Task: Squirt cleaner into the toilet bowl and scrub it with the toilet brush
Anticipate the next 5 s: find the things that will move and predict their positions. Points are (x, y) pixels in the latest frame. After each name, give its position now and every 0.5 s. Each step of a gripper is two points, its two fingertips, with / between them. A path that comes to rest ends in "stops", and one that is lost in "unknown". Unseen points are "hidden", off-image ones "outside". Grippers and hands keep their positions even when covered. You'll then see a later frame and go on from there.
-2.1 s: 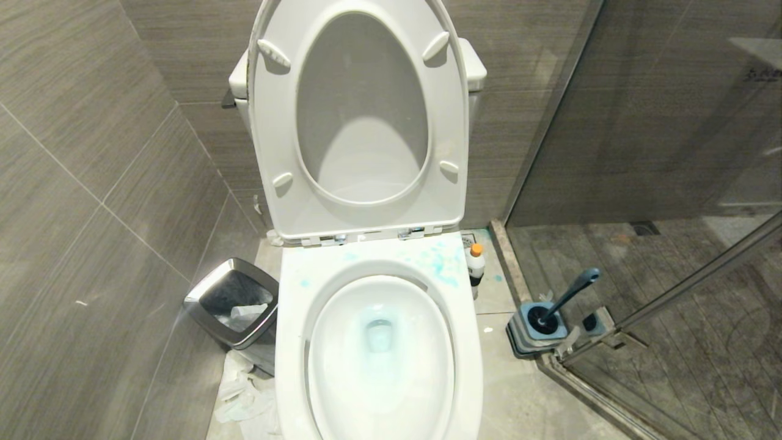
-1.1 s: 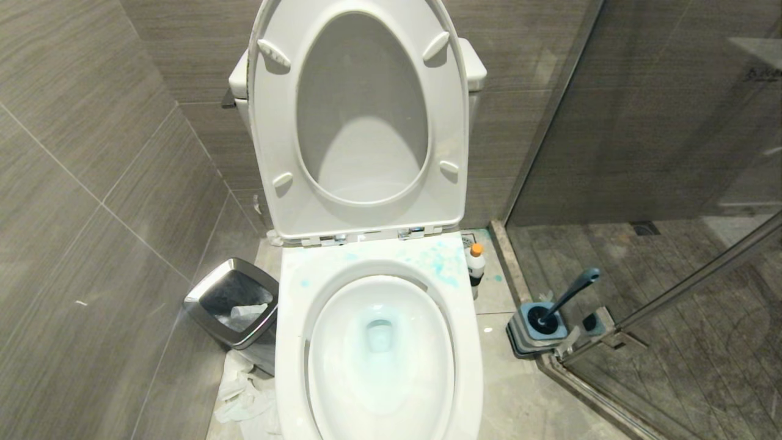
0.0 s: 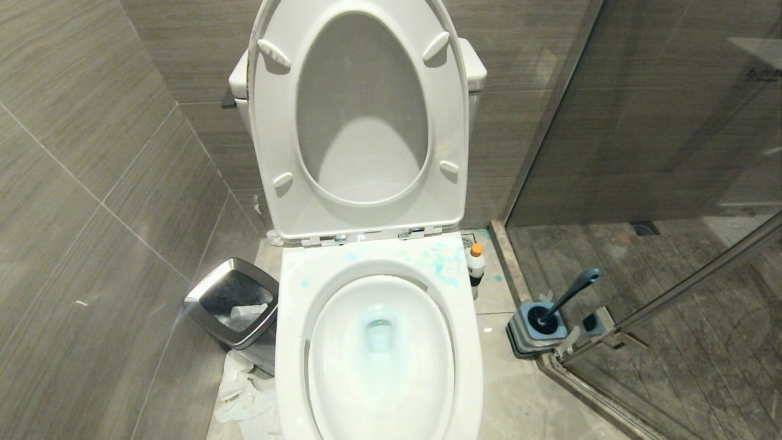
robot's left gripper: outside (45, 134)/(47, 135) (107, 63)/(109, 63) (143, 15)/(144, 15) (173, 26)/(174, 26) (212, 50)/(214, 50) (205, 63)/(207, 62) (196, 68)/(198, 67) (215, 84)/(216, 84) (223, 91)/(225, 91) (230, 98)/(231, 98)

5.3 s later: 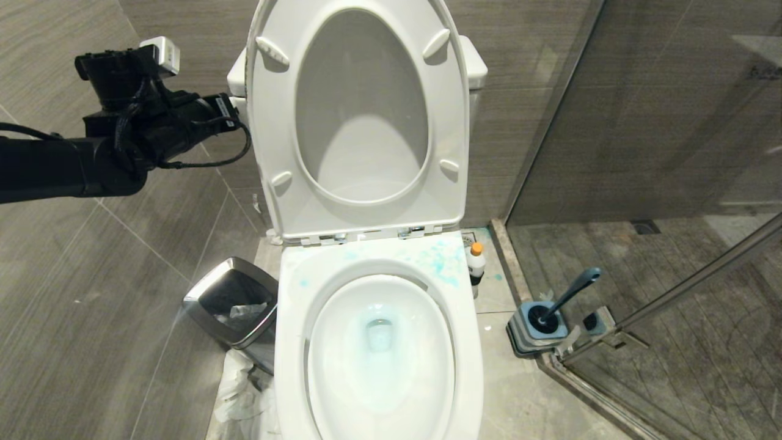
robot's left gripper: (235, 104)/(236, 104) (244, 116)/(245, 116) (248, 123)/(250, 123) (253, 126)/(254, 126) (252, 125)/(253, 125) (251, 121)/(252, 121) (207, 88)/(209, 88) (159, 25)/(160, 24) outside (199, 18)/(200, 17) (208, 6)/(209, 5)

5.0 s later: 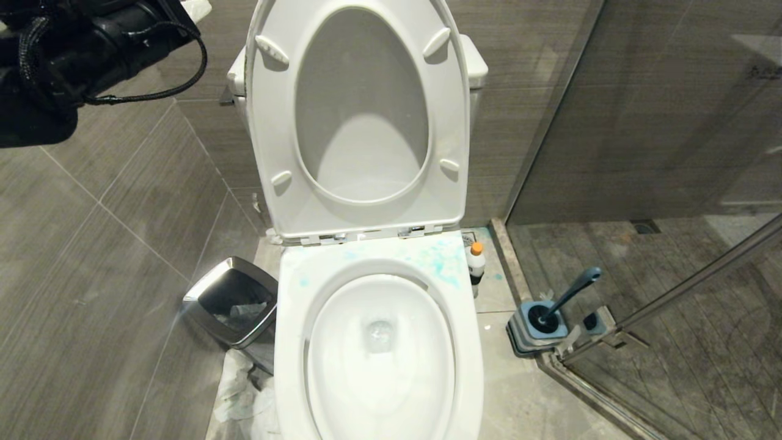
robot's left gripper: (208, 6)/(209, 5) (227, 20)/(229, 20) (254, 34)/(255, 34) (271, 44)/(272, 44) (267, 80)/(267, 79) (235, 119)/(236, 119) (223, 158)/(223, 157) (201, 82)/(201, 81) (215, 21)/(216, 21) (248, 47)/(249, 47) (280, 78)/(281, 78)

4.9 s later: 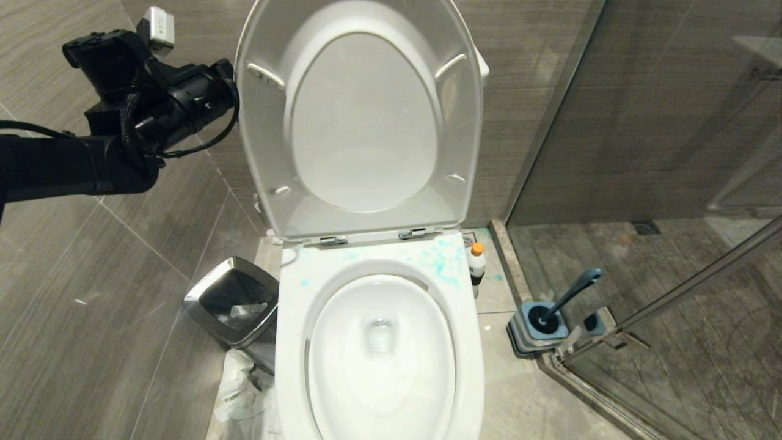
white toilet lid: (362, 116) (362, 118) (359, 120) (363, 156) (374, 291) (374, 286) (375, 294) (376, 300) (378, 320) (381, 338) (382, 343)
white toilet seat: (362, 119) (362, 120) (359, 126) (363, 167) (374, 308) (375, 315) (376, 323) (377, 330) (379, 337) (381, 345) (382, 349)
robot's left gripper: (275, 75)/(276, 74) (284, 92)/(285, 91) (264, 124)/(265, 124) (248, 175)/(248, 174) (244, 274)/(244, 274) (215, 269)/(215, 269) (223, 179)/(224, 179) (256, 225)/(257, 225) (274, 305)/(275, 306) (304, 311)/(305, 311) (317, 321)/(318, 320)

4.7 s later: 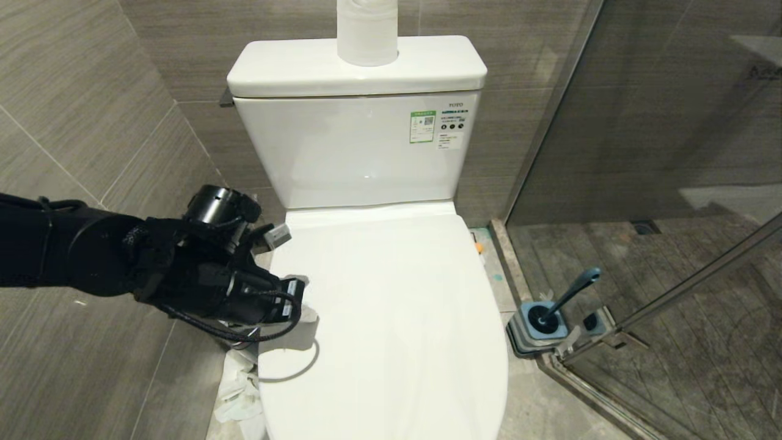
robot's left gripper: (310, 317)/(312, 317) (320, 328)/(321, 328) (321, 341)/(323, 341) (323, 348)/(324, 348) (322, 344)/(323, 343) (315, 282)/(316, 281) (191, 216)/(193, 216) outside outside stops

